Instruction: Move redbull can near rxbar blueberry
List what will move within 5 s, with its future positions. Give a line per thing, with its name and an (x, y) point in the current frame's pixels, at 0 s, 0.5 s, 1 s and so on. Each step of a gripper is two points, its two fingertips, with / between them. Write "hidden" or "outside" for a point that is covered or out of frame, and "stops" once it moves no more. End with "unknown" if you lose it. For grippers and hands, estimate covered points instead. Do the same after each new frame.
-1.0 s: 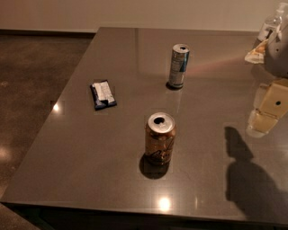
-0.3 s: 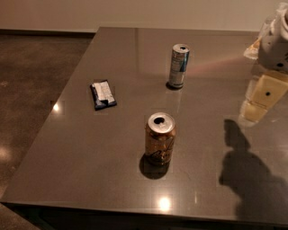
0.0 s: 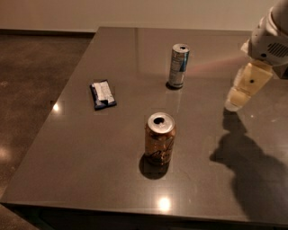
silver and blue redbull can: (179, 66) (179, 66) (179, 66) (179, 66) (179, 66) (178, 66) (170, 62) (158, 58) (144, 57) (135, 61) (129, 67)
robot gripper: (230, 107)/(236, 84) (210, 89)/(220, 68) (189, 75)/(202, 56) (177, 71)/(191, 52) (170, 69)/(183, 52) (170, 63)/(174, 56) (162, 58)/(164, 53) (150, 54)/(153, 50) (136, 53)/(140, 49) (127, 57)/(130, 53) (121, 63)/(124, 58)

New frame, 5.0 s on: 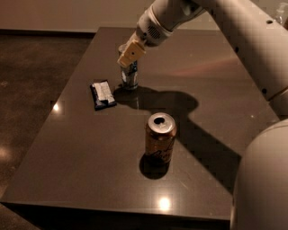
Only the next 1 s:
silver and blue redbull can: (129, 67) (126, 70) (123, 72)
robot gripper: (121, 63)/(124, 58) (117, 70)/(123, 57) (112, 76)/(122, 56)

